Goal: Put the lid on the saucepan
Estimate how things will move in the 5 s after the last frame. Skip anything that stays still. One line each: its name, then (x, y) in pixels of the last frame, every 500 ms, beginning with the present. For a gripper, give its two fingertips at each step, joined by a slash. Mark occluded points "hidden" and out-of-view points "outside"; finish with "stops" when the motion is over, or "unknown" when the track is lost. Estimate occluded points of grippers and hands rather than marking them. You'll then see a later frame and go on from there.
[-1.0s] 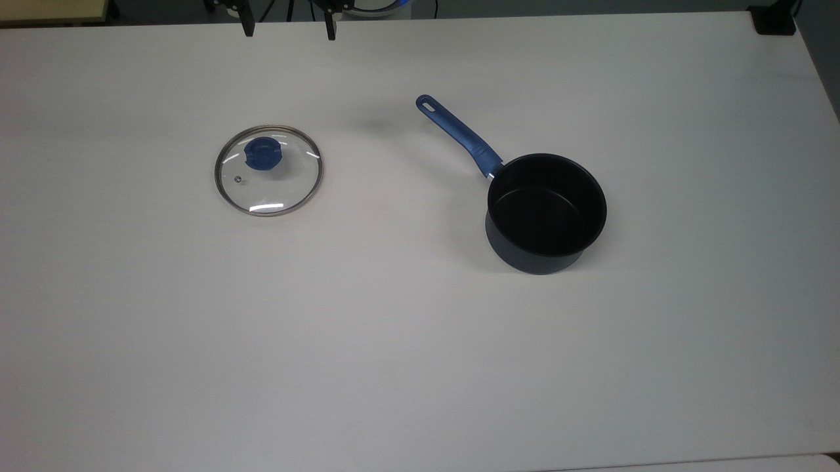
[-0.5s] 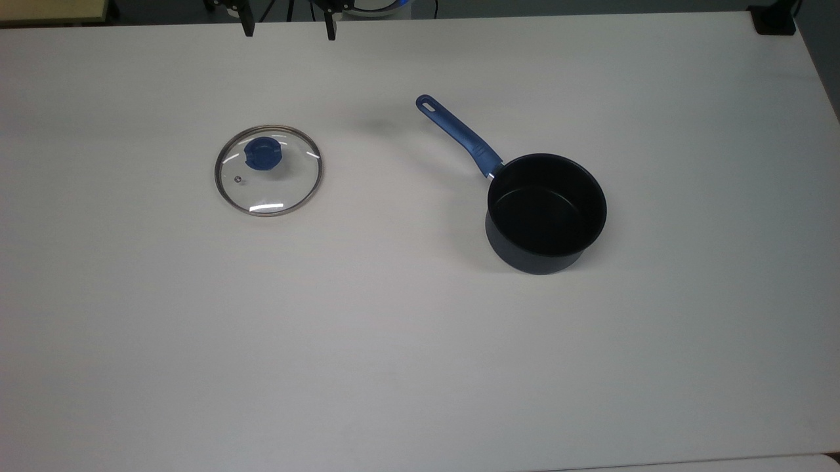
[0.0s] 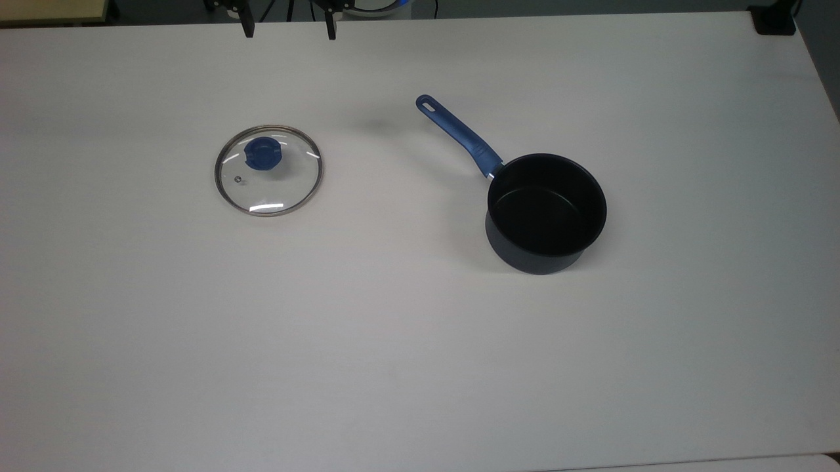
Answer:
glass lid with blue knob: (268, 169) (268, 169) (268, 169) (268, 169) (271, 170) (290, 169) (359, 164) (469, 160) (532, 191) (547, 193) (557, 193)
robot gripper: (249, 37)/(332, 38) (237, 49)/(316, 43) (208, 103)/(272, 116) (223, 146)/(286, 156) (237, 159)/(291, 166) (262, 162)/(303, 167) (329, 155)/(372, 160) (437, 148)/(486, 153) (507, 175)/(556, 183) (522, 178)/(570, 185) (533, 176)/(581, 185)

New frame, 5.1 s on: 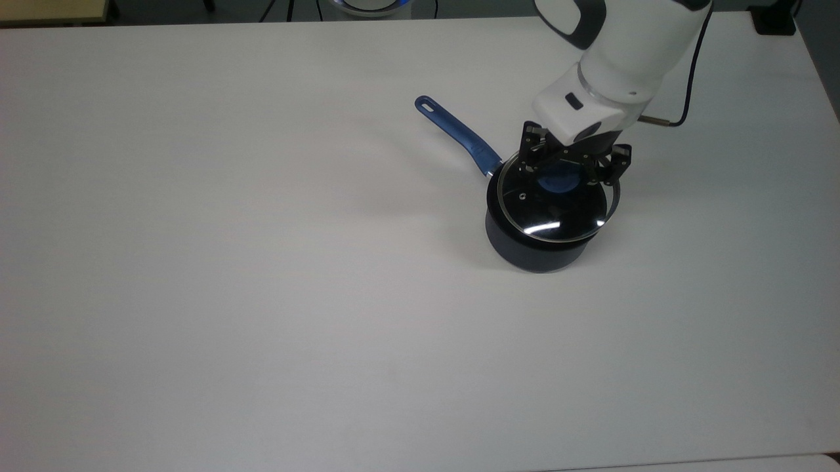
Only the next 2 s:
robot gripper: (535, 176)/(583, 185) (531, 183)/(581, 195) (507, 177)/(580, 195) (465, 138)/(541, 162) (370, 30)/(448, 58)

